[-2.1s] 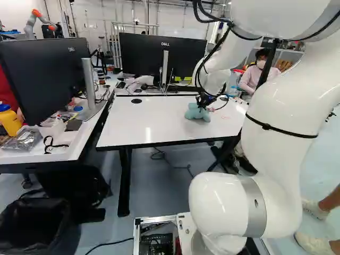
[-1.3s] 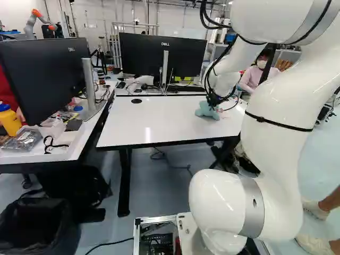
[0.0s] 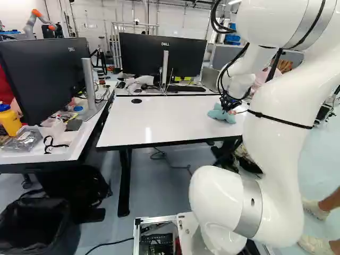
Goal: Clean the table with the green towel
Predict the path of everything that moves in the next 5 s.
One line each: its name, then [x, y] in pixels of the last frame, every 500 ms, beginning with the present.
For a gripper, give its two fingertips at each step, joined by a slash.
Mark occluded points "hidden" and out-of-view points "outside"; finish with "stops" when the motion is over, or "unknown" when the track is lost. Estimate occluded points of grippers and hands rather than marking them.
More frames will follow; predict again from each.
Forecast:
green towel: [222, 114] [222, 116] [222, 116] [220, 115] [217, 113] [221, 113] [227, 115] [231, 117] [226, 118] [220, 116] [217, 113]
robot's right gripper: [224, 110]/[225, 111] [223, 113]/[224, 114] [223, 115]/[224, 115] [220, 114]/[221, 115] [217, 111]/[218, 111] [222, 110]/[223, 111] [229, 113]/[231, 113] [233, 117]/[234, 117] [228, 117]/[229, 118] [220, 115]/[221, 116] [217, 111]/[218, 112]

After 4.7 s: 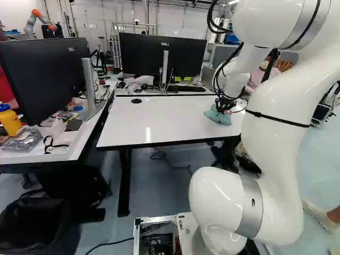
green towel: [218, 115] [216, 112] [222, 112] [228, 114] [228, 117] [223, 118] [220, 116] [217, 114] [214, 117] [212, 122] [212, 123]
robot's right gripper: [218, 114]/[219, 114] [217, 110]/[218, 111] [223, 110]/[225, 111] [230, 113]/[231, 113] [230, 116]/[231, 117] [223, 116]/[224, 117] [217, 113]/[219, 114] [216, 111]/[218, 112] [216, 113]/[217, 114] [214, 120]/[216, 120] [214, 120]/[216, 121]

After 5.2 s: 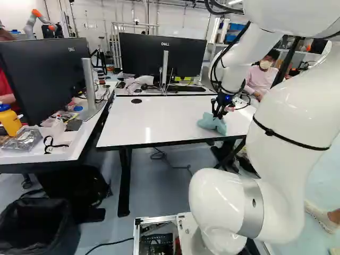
green towel: [212, 123] [217, 120] [222, 115] [224, 112] stops
robot's right gripper: [214, 120]/[216, 120] [219, 116]/[220, 116] [225, 110]/[227, 110] [227, 108]/[229, 108] [227, 108]/[228, 109] [226, 111]/[228, 111] [226, 113]/[227, 114] [225, 116]/[227, 117] [225, 116]/[227, 116] [224, 115]/[225, 115] [226, 113]/[227, 113]

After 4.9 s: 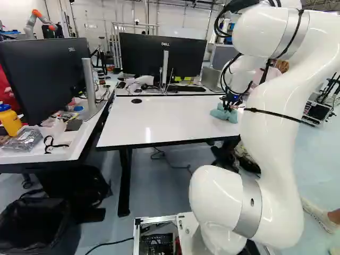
green towel: [224, 114] [230, 114] [232, 116] [228, 116] [228, 115] [229, 115] [230, 117] [230, 117] [228, 116] [226, 116] [224, 116]
robot's right gripper: [225, 113]/[226, 113] [231, 113]/[233, 113] [233, 116]/[235, 117] [227, 116]/[229, 117] [227, 113]/[228, 114] [233, 114]/[235, 115] [235, 118]/[237, 118] [229, 116]/[230, 116] [229, 113]/[230, 114] [228, 112]/[229, 112] [226, 111]/[227, 111]

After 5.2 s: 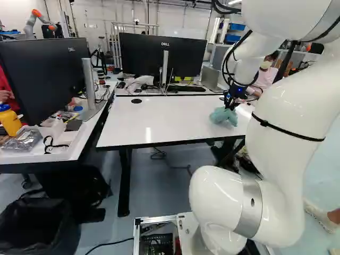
green towel: [224, 116] [222, 115] [215, 109] [207, 104] [199, 101] [192, 98] [186, 96] [183, 96] [184, 103] stops
robot's right gripper: [226, 111]/[227, 111] [225, 111]/[226, 111] [217, 105]/[218, 105] [209, 100]/[210, 100] [201, 97]/[202, 97] [193, 94]/[194, 94] [186, 92]/[187, 92] [185, 92]/[186, 92] [179, 91]/[192, 92] [177, 90]/[195, 91] [177, 90]/[194, 91]

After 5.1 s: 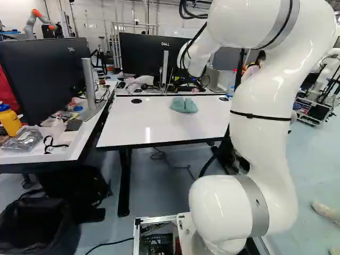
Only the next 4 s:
robot's right gripper: [177, 91]/[194, 91] [176, 92]/[194, 93] [175, 95]/[194, 96] [174, 100]/[194, 100] [174, 106]/[195, 106] [174, 111]/[196, 111] [174, 115]/[197, 115] stops

